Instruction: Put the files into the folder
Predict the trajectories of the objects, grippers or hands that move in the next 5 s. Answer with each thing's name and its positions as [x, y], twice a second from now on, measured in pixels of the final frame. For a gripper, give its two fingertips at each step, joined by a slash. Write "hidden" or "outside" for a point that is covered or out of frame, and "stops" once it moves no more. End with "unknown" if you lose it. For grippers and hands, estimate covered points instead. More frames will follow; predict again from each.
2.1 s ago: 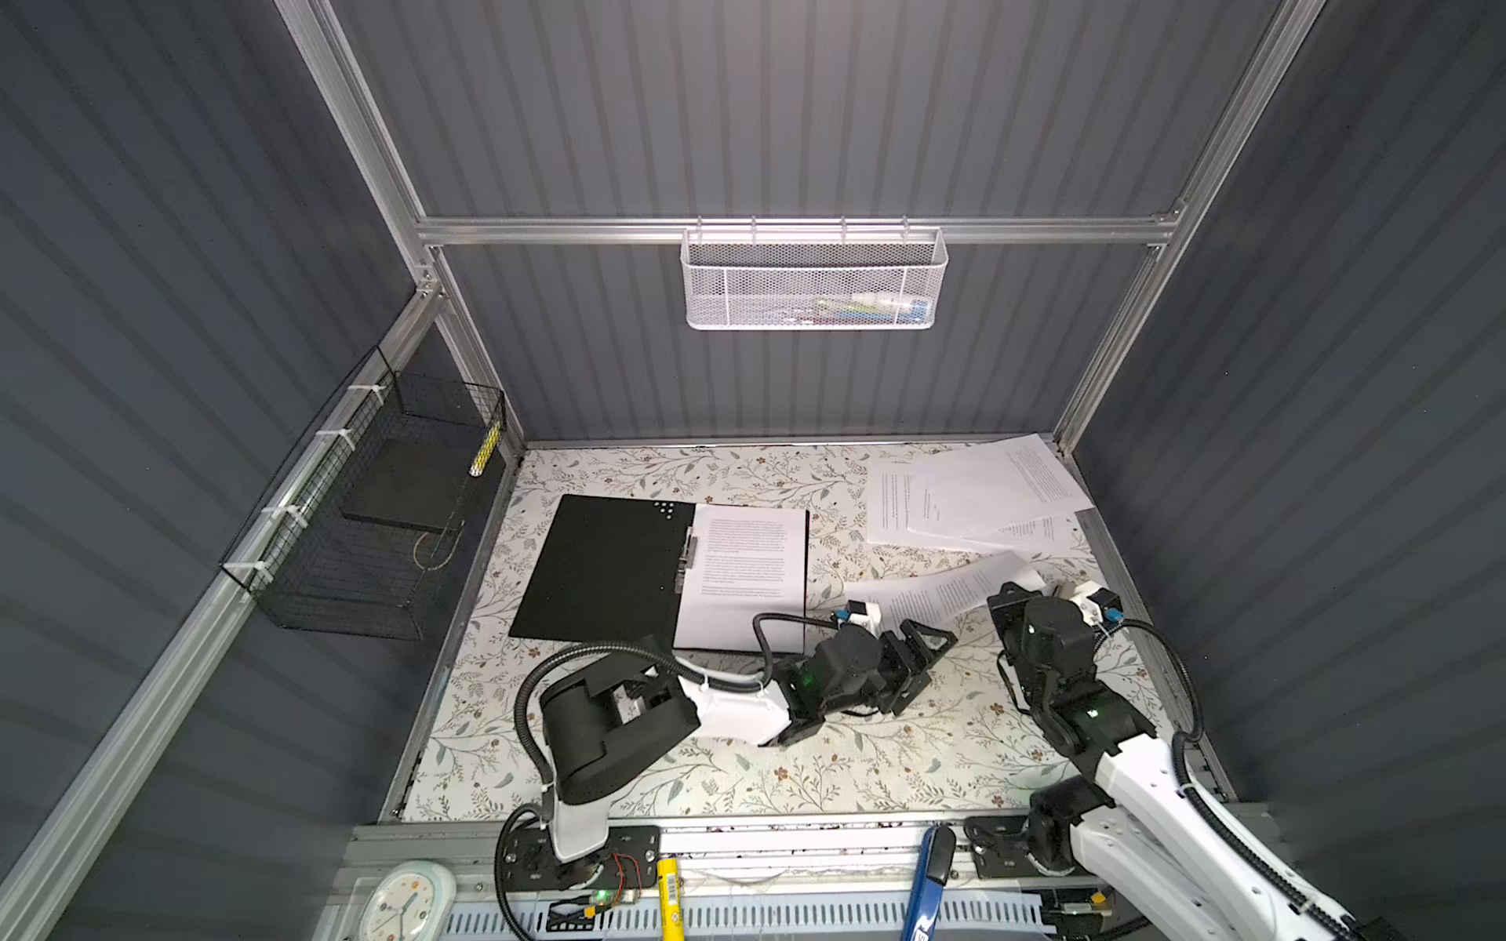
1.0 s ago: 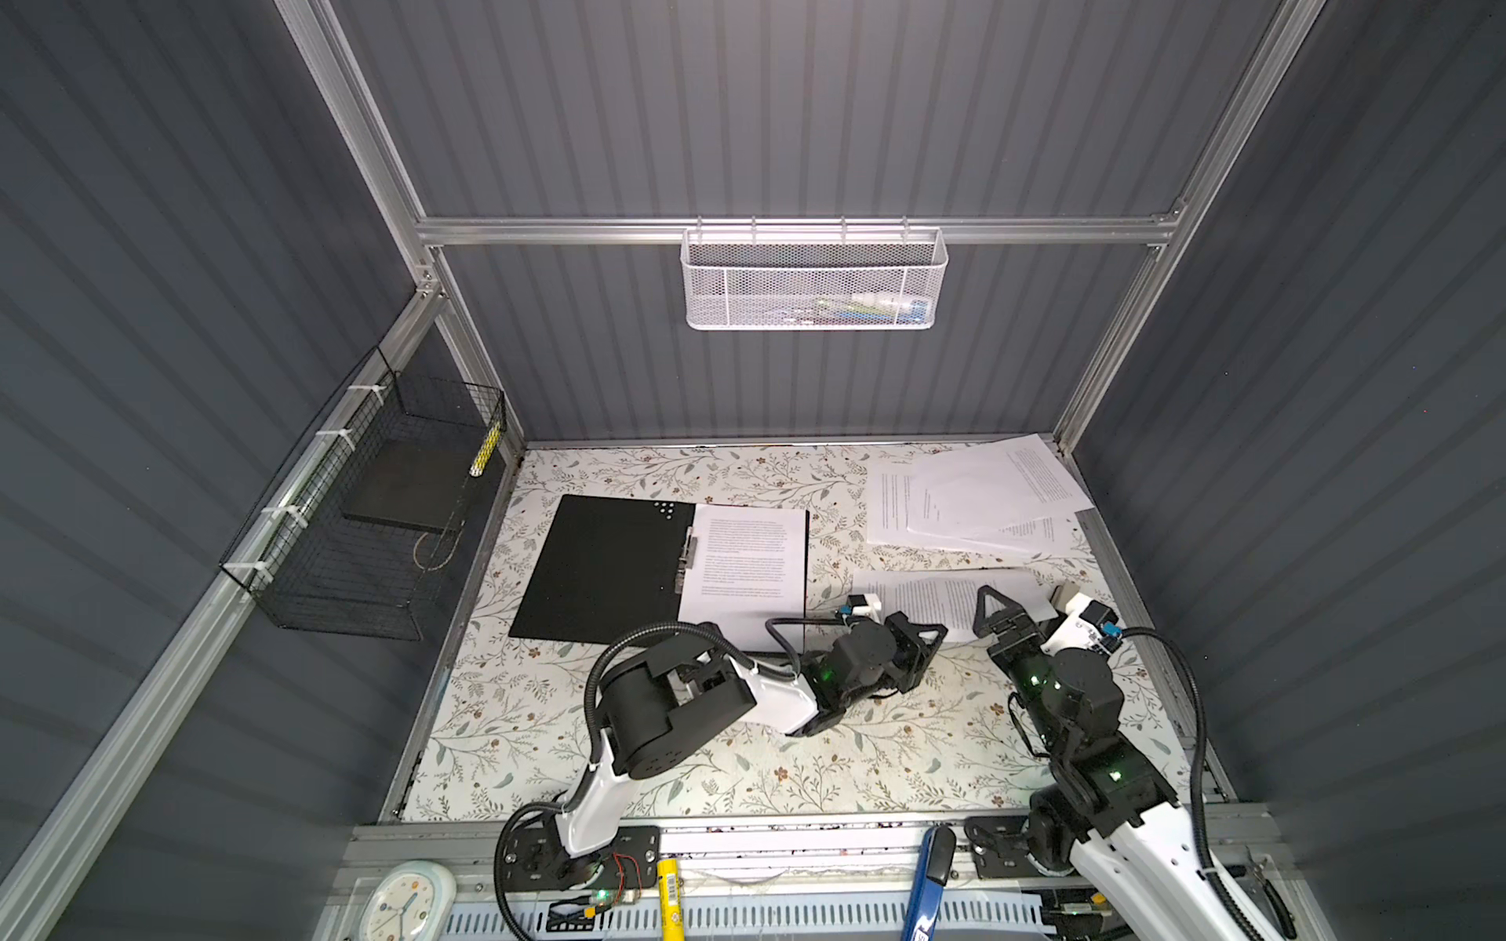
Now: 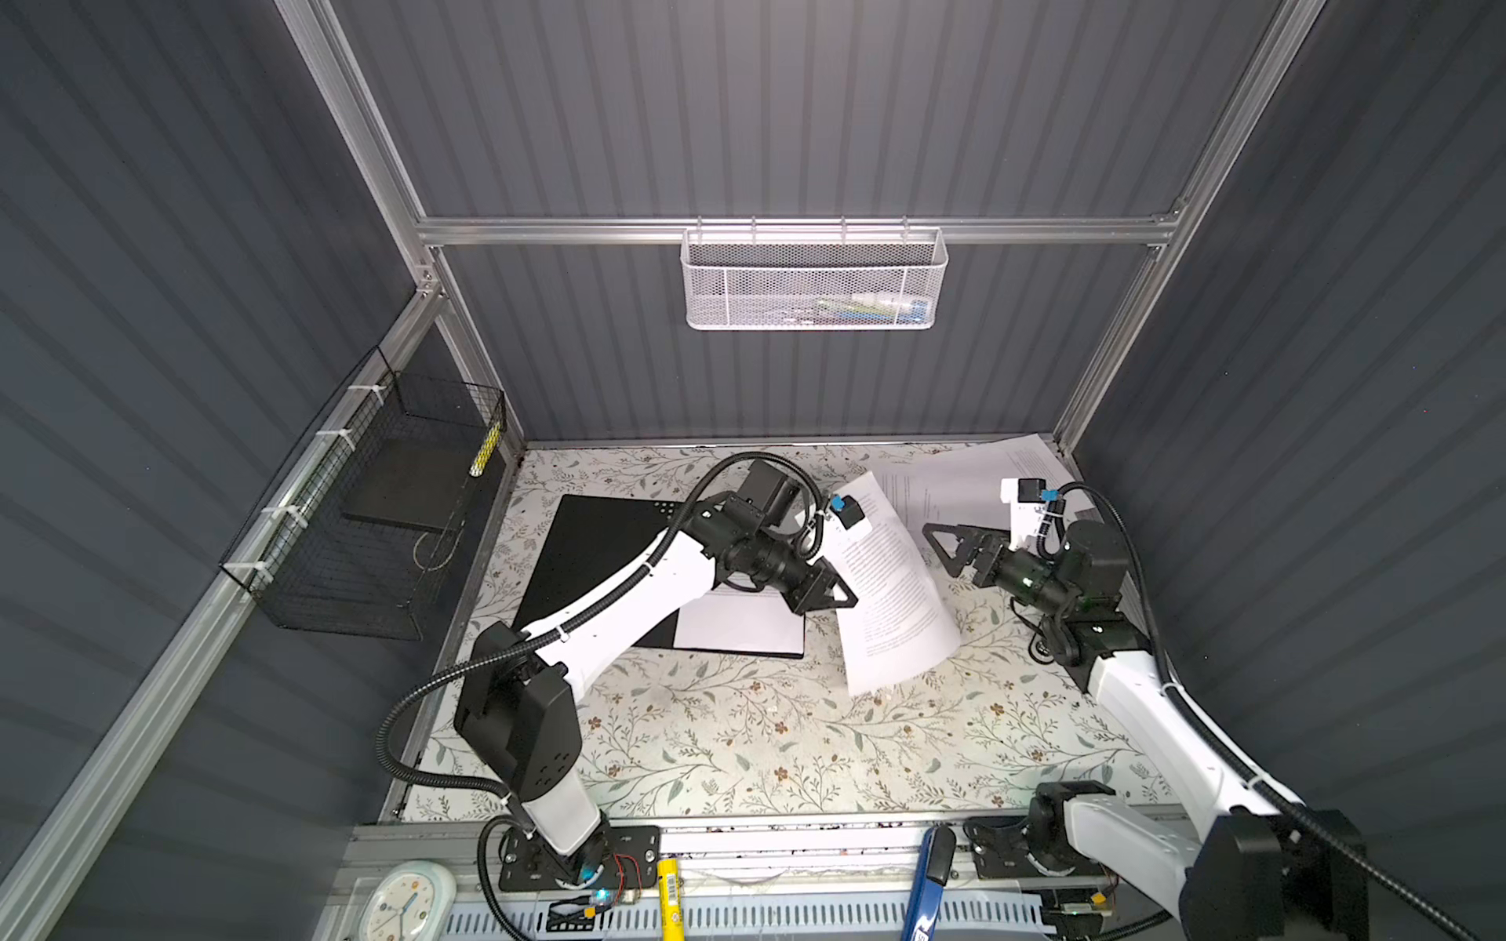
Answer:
white printed paper sheet: [885, 588] [860, 597] [834, 607] [817, 614] [828, 612] [818, 598] [786, 570] [750, 554] [750, 574] stops
robot's left gripper: [853, 601]/[853, 601] [787, 619]/[787, 619] [764, 619]/[764, 620] [768, 612]/[768, 613] [771, 608]/[771, 609] [759, 594]/[759, 595] [737, 563]/[758, 589] [598, 528]/[668, 538] [663, 597]/[718, 610] [644, 598]/[703, 607] [642, 597]/[701, 606]
robot's right gripper: [926, 528]/[955, 529] [902, 546]/[921, 557] [866, 567]/[884, 565] [854, 574]/[869, 562] [854, 576]/[863, 560] [856, 574]/[857, 572] [838, 564]/[838, 563] [792, 526]/[793, 526] [795, 547]/[796, 548] [779, 541]/[780, 542] [777, 547]/[778, 548]

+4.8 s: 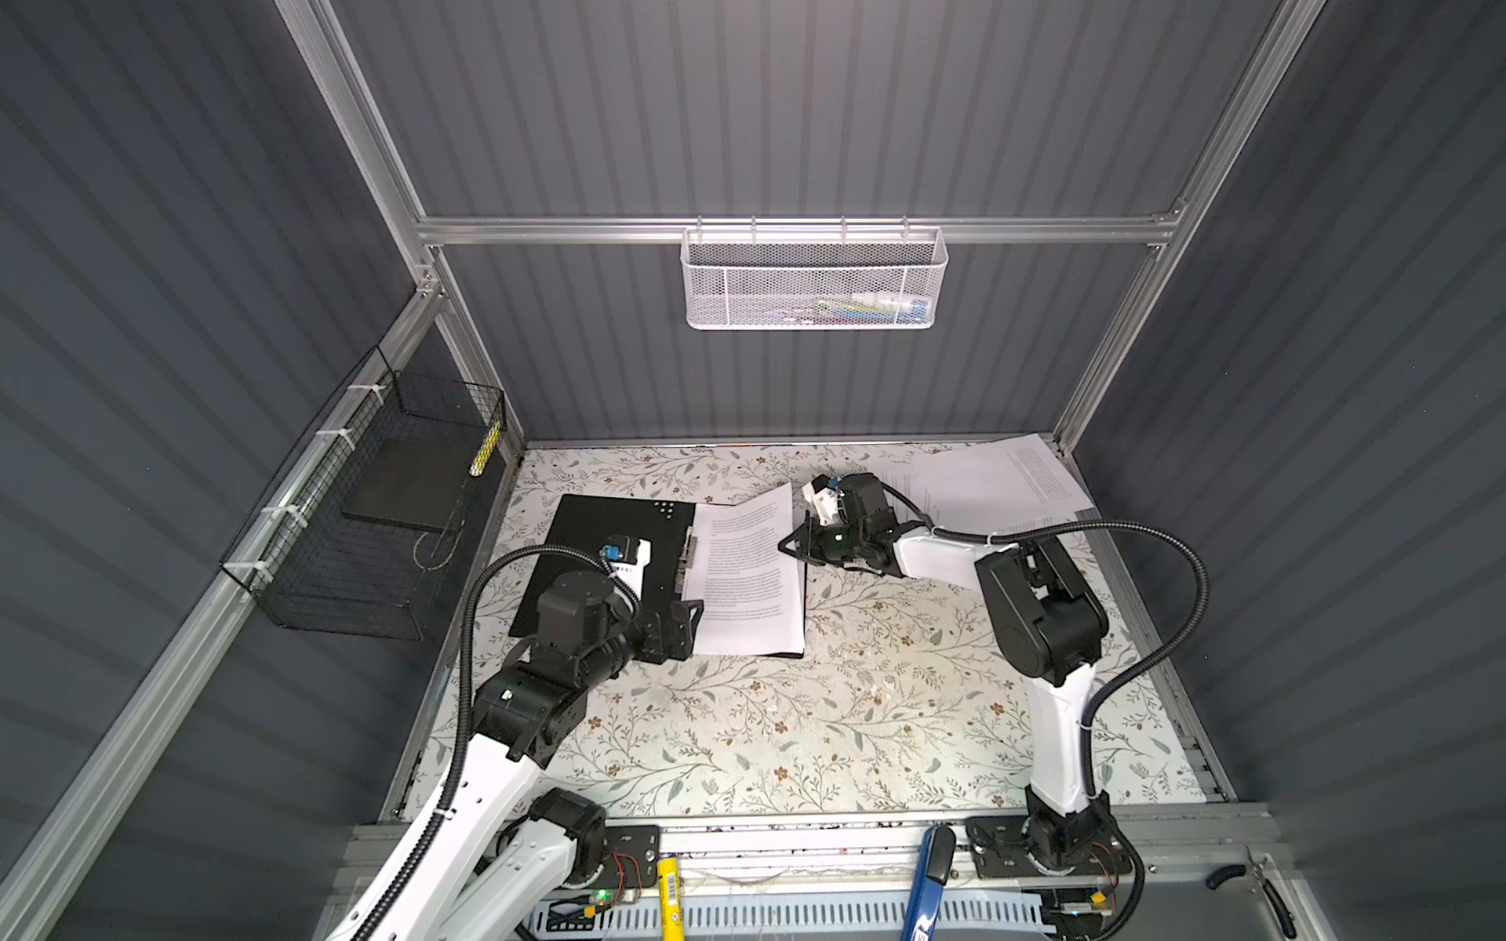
white printed paper sheet: [993, 489] [993, 489] [993, 489] [993, 489] [993, 489] [993, 489] [987, 492] [972, 498] [959, 507] [952, 527] [930, 574]
stack of white printed papers: [960, 506] [960, 506] [960, 506] [960, 506] [960, 506] [960, 506] [963, 506] [971, 507] [977, 509] [981, 514] [972, 542]
robot's right gripper: [777, 547]/[779, 548] [776, 543]/[777, 543] [775, 546]/[776, 547] [770, 544]/[780, 549] [786, 515]/[826, 527] [855, 498]/[895, 524] [848, 500]/[887, 527] [843, 510]/[880, 540] [868, 568]/[909, 599] [846, 526]/[888, 552] [842, 576]/[885, 603]

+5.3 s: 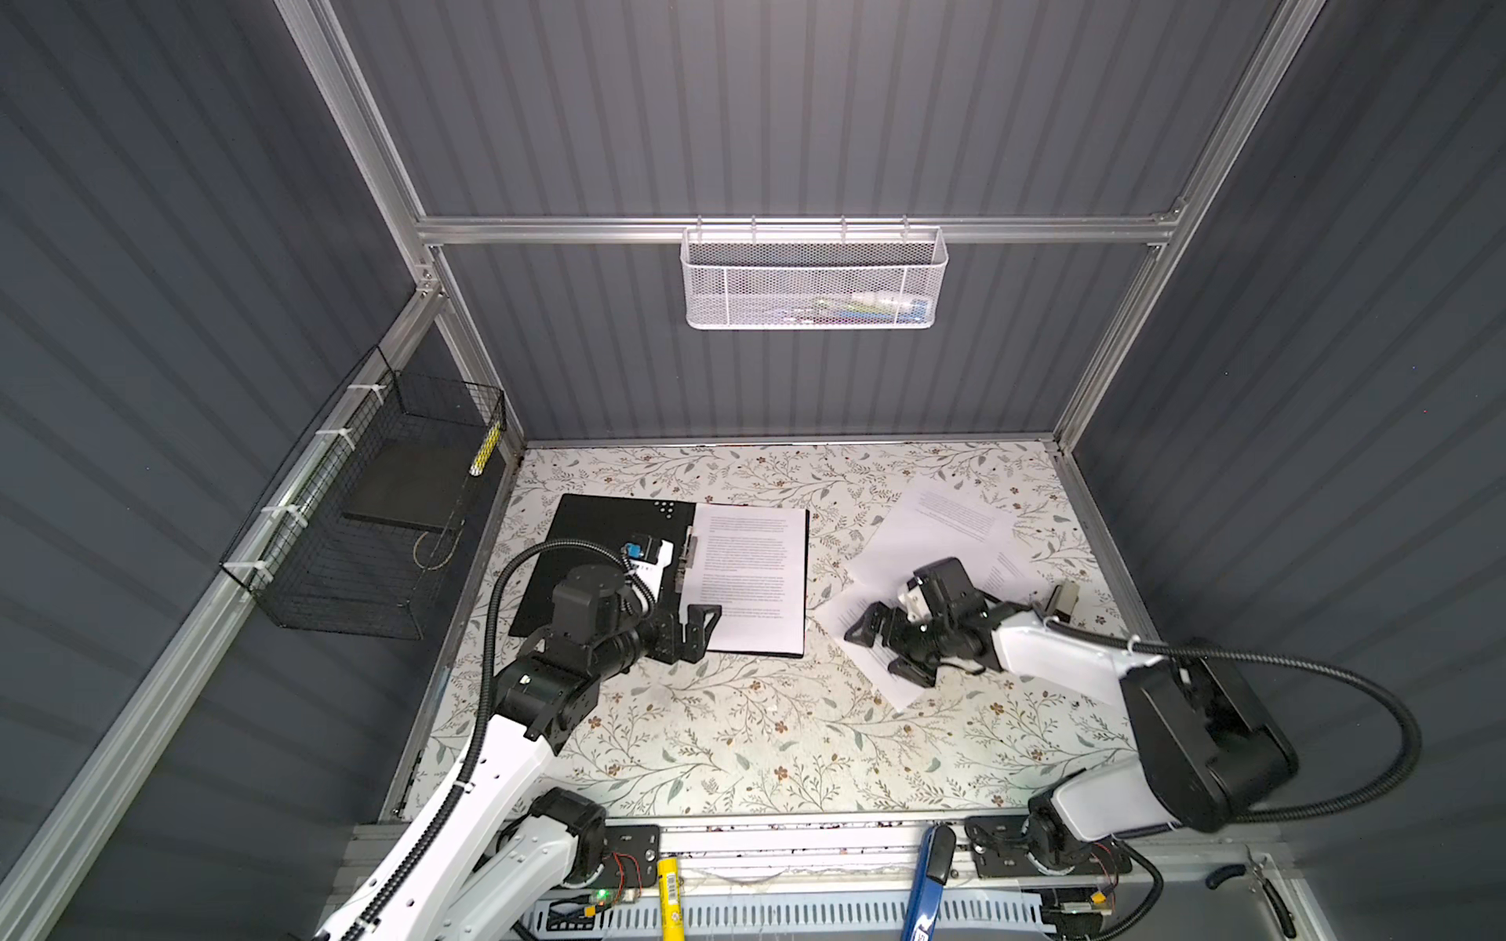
white printed paper sheet: [904, 628] [913, 673] [913, 675] [913, 669] [903, 666] [901, 666] [900, 664] [895, 654] stops
white printed paper sheet: [932, 546] [922, 569] [922, 569] [918, 565] [899, 558] [897, 558] [897, 558] [897, 558] [883, 554] [871, 549] [868, 548]
stack of white printed papers: [955, 579] [948, 602] [948, 602] [940, 596] [921, 587] [918, 586] [917, 585] [916, 584] [902, 580] [890, 577] [887, 576]
robot's left gripper: [664, 596]/[720, 611] [736, 612]/[780, 625] [851, 652]/[889, 669] [864, 689]/[901, 708] [865, 694]/[902, 713] [871, 671]/[911, 689] [862, 677]/[901, 696] stops
robot's right gripper: [848, 641]/[890, 671] [901, 661]/[942, 696] [911, 641]/[948, 678] [911, 629]/[947, 667] [902, 574]/[935, 609] [950, 585]/[989, 625] [943, 633]/[980, 678] [915, 628]/[950, 673] [907, 612]/[935, 647] [916, 599]/[942, 627] [933, 622]/[949, 642]

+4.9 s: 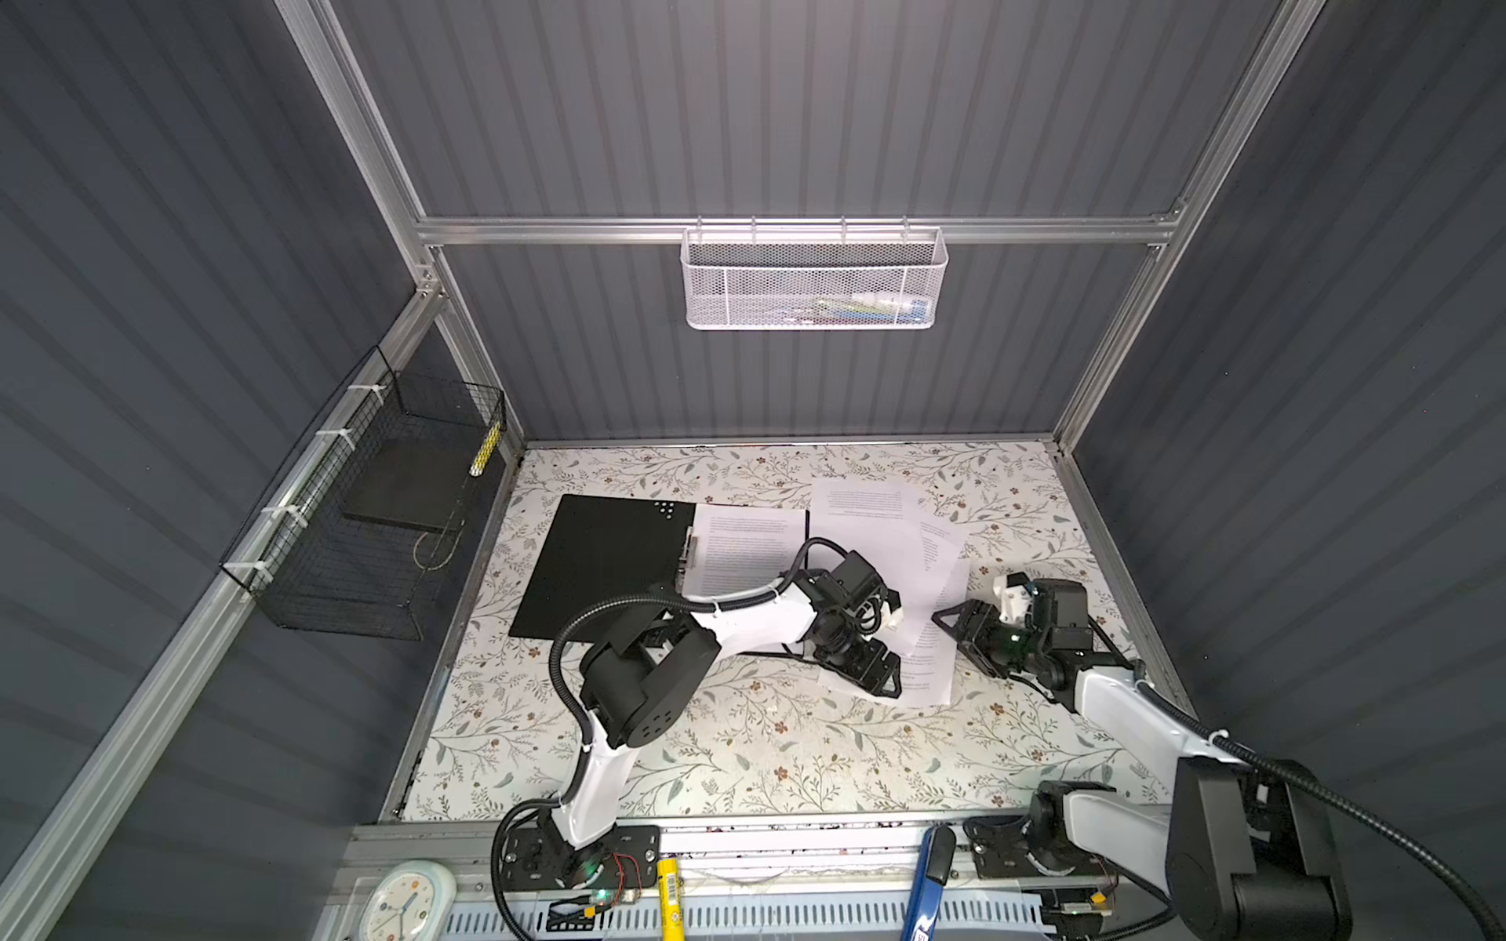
white printed paper sheet: [897, 642] [899, 645] [908, 635] [976, 619] [865, 554] [753, 487] [748, 572] stops
robot's left gripper: [863, 677]/[899, 697] [863, 677]/[899, 697] [864, 673]/[907, 698] [818, 539]/[870, 578] [693, 586]/[755, 619] [609, 640]/[679, 645] [582, 642]/[652, 640] stops
robot's right gripper: [934, 617]/[953, 639] [934, 629]/[944, 642] [944, 632]/[945, 633] [990, 599]/[991, 601] [835, 517]/[836, 517] [786, 478]/[787, 479] [791, 542]/[793, 543] [784, 552]/[785, 553] [775, 553]/[776, 554] [772, 559]/[774, 560] [772, 565]/[774, 566]

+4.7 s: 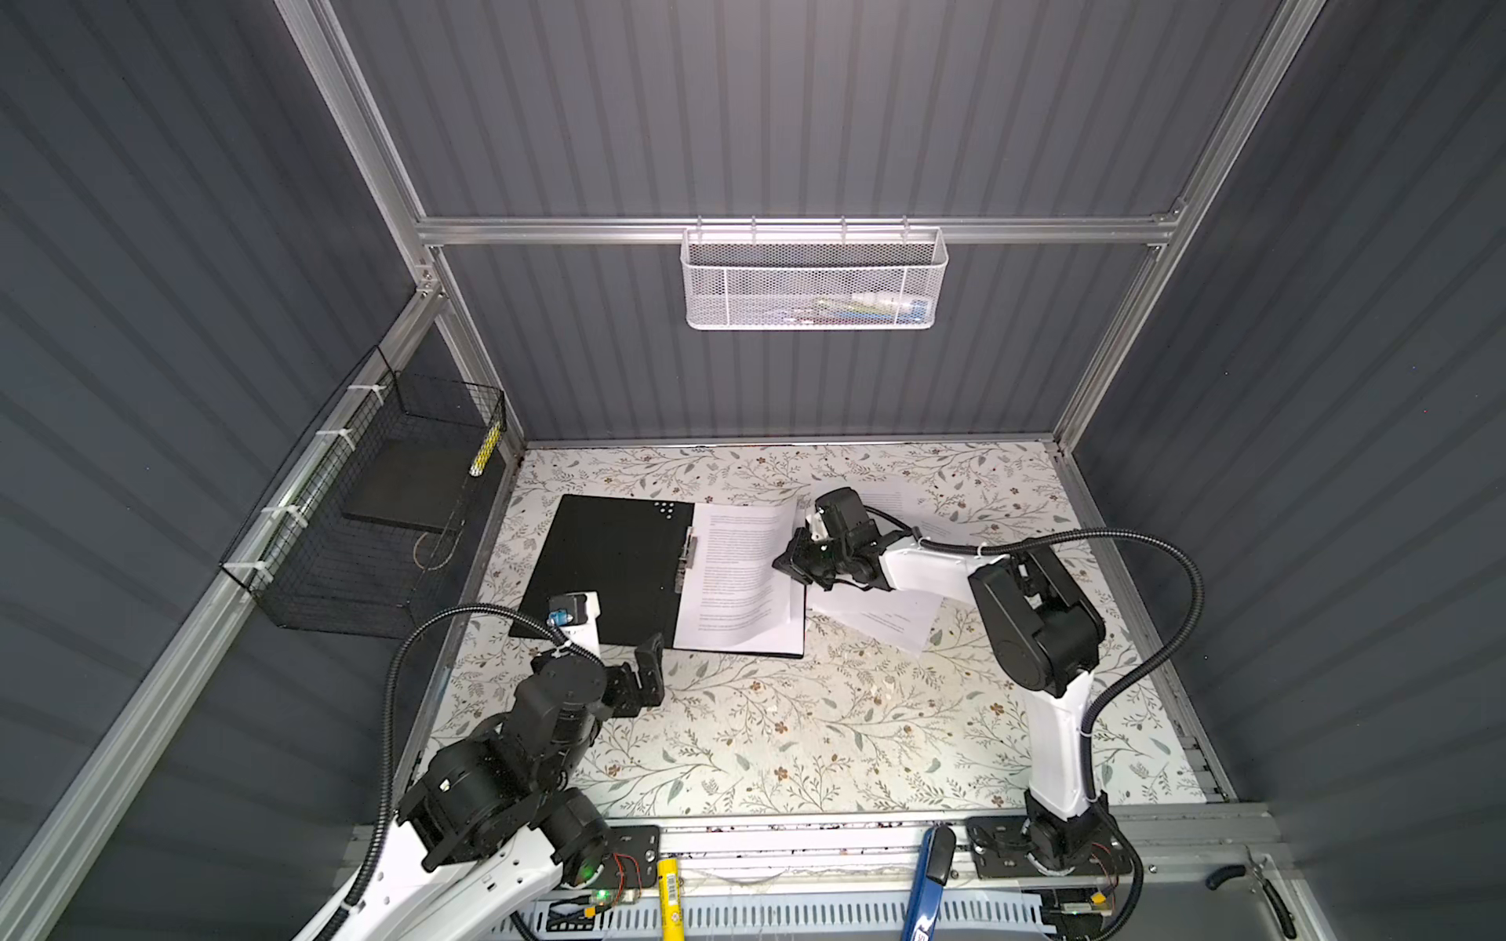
white printed paper sheet: [868, 548] [868, 548] [868, 548] [868, 548] [868, 548] [868, 548] [883, 558] [911, 574] [924, 580] [929, 584] [915, 588]
stack of white printed papers: [887, 576] [887, 576] [887, 576] [887, 576] [887, 576] [887, 576] [901, 588] [927, 606] [938, 609] [943, 612] [930, 614]
robot's left gripper: [592, 641]/[661, 639] [593, 642]/[662, 640] [593, 642]/[663, 640] [594, 642]/[663, 640] [594, 640]/[664, 639] [615, 639]/[684, 646] [611, 637]/[680, 644] [760, 554]/[821, 574] [887, 620]/[937, 641] [880, 627]/[929, 644] [853, 618]/[900, 636]
robot's right gripper: [772, 564]/[773, 565] [771, 564]/[773, 565] [770, 566]/[772, 568] [762, 554]/[795, 578] [827, 507]/[870, 531] [902, 524]/[940, 558] [895, 542]/[930, 579] [962, 570]/[992, 617] [963, 493]/[996, 530] [949, 498]/[986, 530] [938, 504]/[980, 530]

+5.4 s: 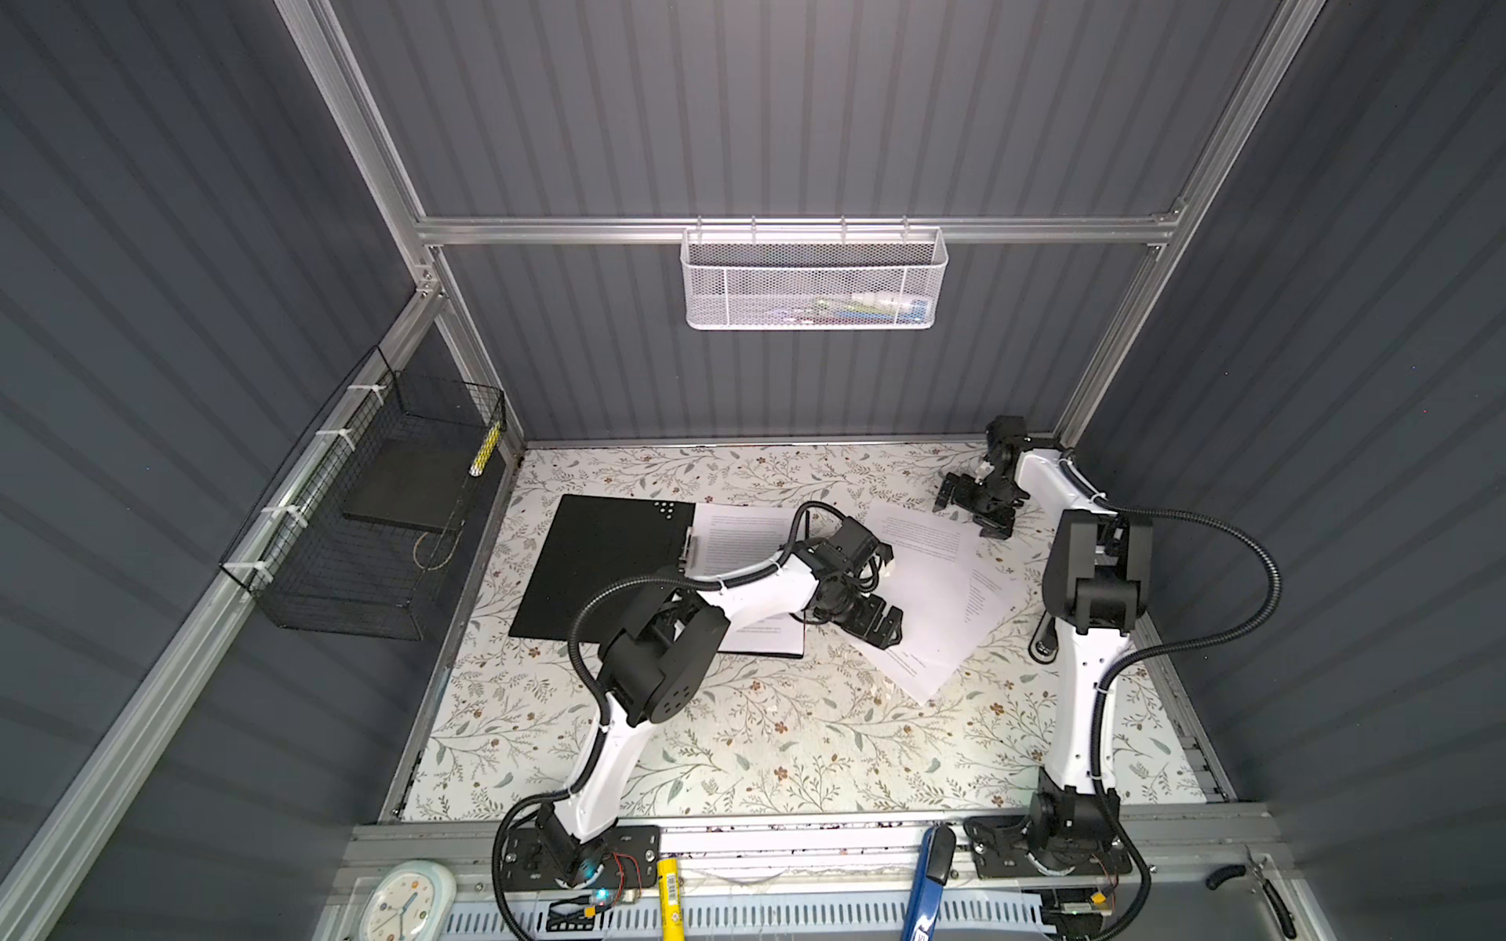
robot's right gripper: [933, 510]/[978, 533] [933, 516]/[980, 538] [923, 520]/[970, 539] [927, 516]/[972, 540] [922, 518]/[966, 544] [924, 514]/[964, 545] [944, 505]/[981, 541] [936, 509]/[973, 544] [925, 517]/[964, 551] [919, 513]/[949, 554] [919, 524]/[944, 564]

